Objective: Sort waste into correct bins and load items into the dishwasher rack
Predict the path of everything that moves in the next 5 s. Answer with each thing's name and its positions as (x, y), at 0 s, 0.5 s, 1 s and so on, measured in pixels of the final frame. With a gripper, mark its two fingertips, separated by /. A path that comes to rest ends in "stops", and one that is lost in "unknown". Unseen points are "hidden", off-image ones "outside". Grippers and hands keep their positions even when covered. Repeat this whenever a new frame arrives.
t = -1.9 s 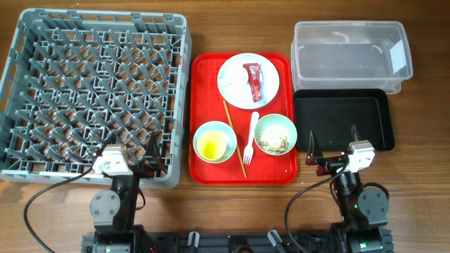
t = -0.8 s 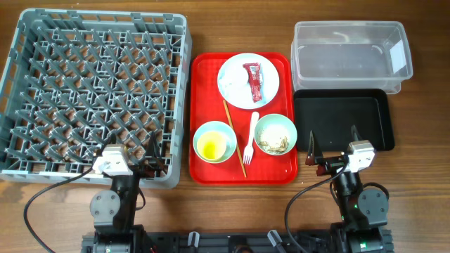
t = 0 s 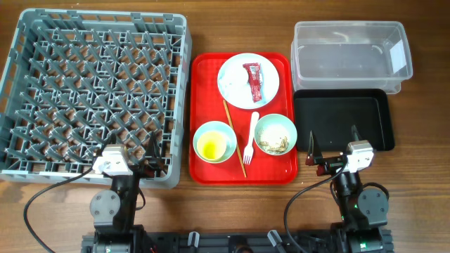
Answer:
crumpled white napkin: (234, 78) (234, 78) (234, 78) (234, 79) (246, 65) (289, 63) (313, 69) (313, 69) (313, 69) hidden (313, 69)
red wrapper: (254, 82) (254, 82) (254, 82) (254, 82) (254, 82) (254, 82) (254, 82) (254, 82) (313, 57) (324, 51) (324, 51)
robot's left gripper: (115, 134)/(152, 133) (113, 132)/(150, 128) stops
robot's right gripper: (312, 131)/(351, 126) (313, 108)/(351, 109) (268, 61)/(305, 56) (222, 67)/(249, 68) (239, 82)/(239, 82) (315, 26)/(346, 42) (241, 84)/(265, 83) (257, 98)/(257, 98) (314, 36)/(346, 51) (267, 107)/(297, 112) (253, 137)/(255, 137)

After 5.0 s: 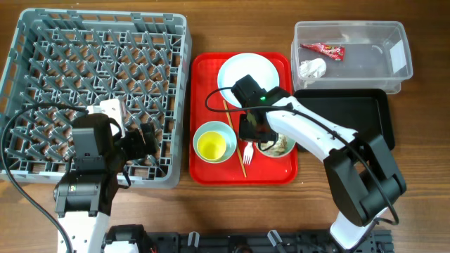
green bowl: (275, 136) (313, 107) (323, 106) (325, 96) (325, 95) (317, 92) (314, 100) (264, 90) (243, 86) stops
rice and food scraps: (274, 141) (317, 113) (326, 131) stops
yellow cup: (212, 145) (212, 145) (212, 145) (212, 145) (212, 145) (212, 145) (212, 145) (212, 145) (212, 145) (213, 140) (231, 99)
robot's left gripper: (114, 132)/(151, 127) (114, 132)/(151, 127) (114, 132)/(151, 127) (114, 132)/(151, 127) (114, 132)/(151, 127) (114, 132)/(151, 127) (114, 132)/(151, 127) (114, 132)/(151, 127) (114, 133)/(151, 127) (114, 133)/(151, 127) (133, 108)/(167, 108)
robot's right gripper: (253, 137)/(255, 137) (302, 91)/(302, 91) (326, 92)/(326, 92) (334, 79)/(334, 80) (334, 79)/(334, 79) (317, 88)/(317, 89) (308, 103)/(308, 103) (236, 76)/(236, 76) (225, 105)/(241, 101) (222, 143)/(232, 140) (249, 89)/(249, 89)

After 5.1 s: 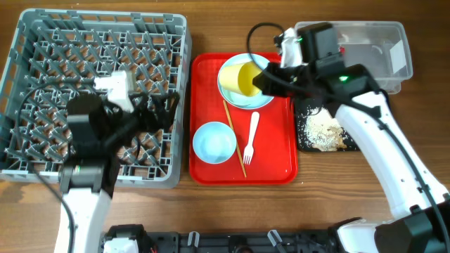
yellow cup: (240, 79) (221, 88) (216, 92) (218, 94) (205, 89) (157, 102) (122, 127) (120, 130) (117, 129) stops
robot's left gripper: (148, 94)/(177, 95) (213, 85)/(215, 113) (215, 84)/(216, 112) (215, 85)/(216, 106) (201, 85)/(204, 95) (155, 100)/(166, 96) (106, 135)/(126, 127) (105, 126)/(124, 118) (104, 142)/(138, 129) (170, 98)/(204, 97) (233, 145)/(239, 148)
robot's right gripper: (253, 81)/(254, 81) (231, 90)/(231, 90) (229, 96)/(229, 96) (229, 97)/(229, 97) (229, 92)/(236, 94) (274, 103)/(289, 106) (318, 98)/(340, 102) (318, 98)/(340, 102) (318, 99)/(340, 103) (317, 90)/(352, 101) (321, 90)/(354, 103)

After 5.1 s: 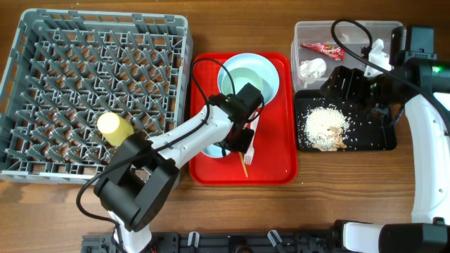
green bowl: (243, 86) (243, 86) (243, 86) (243, 86) (243, 86) (241, 87) (228, 82) (159, 43) (142, 58) (139, 68) (139, 68)
light blue bowl: (216, 137) (197, 127) (165, 111) (134, 95) stops
wooden chopstick: (236, 138) (237, 138) (237, 138) (237, 138) (237, 138) (232, 141) (220, 147) stops
robot's left gripper: (235, 146)/(237, 147) (207, 90)/(207, 90) (153, 65)/(153, 65) (107, 92)/(111, 71) (188, 66)/(216, 72) (244, 96)/(259, 105) (251, 84)/(251, 84) (166, 39)/(166, 39) (128, 51)/(131, 42) (82, 61)/(92, 41) (187, 110)/(220, 100)

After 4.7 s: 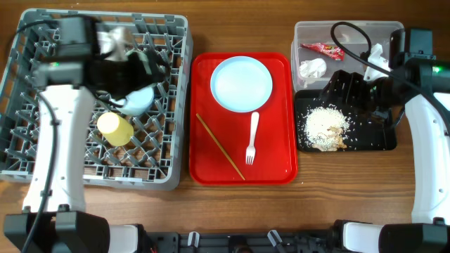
wooden chopstick: (220, 147) (220, 147) (220, 146) (200, 128) (171, 109) (172, 118) stops
robot's left gripper: (140, 83)/(170, 70) (202, 136)/(234, 127) (212, 145)/(224, 141) (212, 141)/(212, 141) (161, 89)/(161, 89) (166, 94)/(187, 98) (240, 149)/(260, 154) (240, 153)/(251, 157) (245, 153)/(248, 154) (243, 151)/(243, 151) (164, 86)/(165, 86)

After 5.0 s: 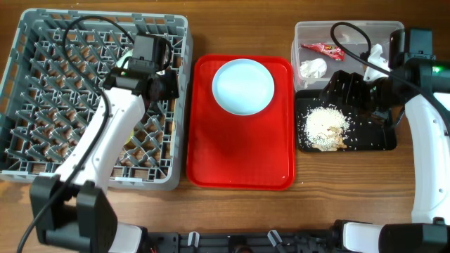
light blue plate: (243, 87) (238, 91) (233, 94) (228, 98) (213, 80) (198, 63) (180, 63) (175, 72) (173, 81) (171, 89) (171, 91)
robot's left gripper: (164, 86)/(165, 86) (165, 90)/(187, 90) (245, 104)/(263, 120) (251, 119)/(251, 119) (252, 113)/(252, 113) (242, 82)/(242, 82) (183, 57)/(183, 57) (140, 79)/(169, 71) (109, 130)/(145, 116) (95, 156)/(136, 146) (96, 159)/(137, 148)
robot's right gripper: (321, 96)/(354, 109) (321, 96)/(354, 109) (321, 96)/(354, 109) (321, 96)/(354, 109) (321, 96)/(354, 109) (321, 96)/(354, 109) (321, 96)/(354, 109) (320, 95)/(354, 105) (313, 89)/(349, 93) (331, 124)/(373, 123) (337, 132)/(385, 125)

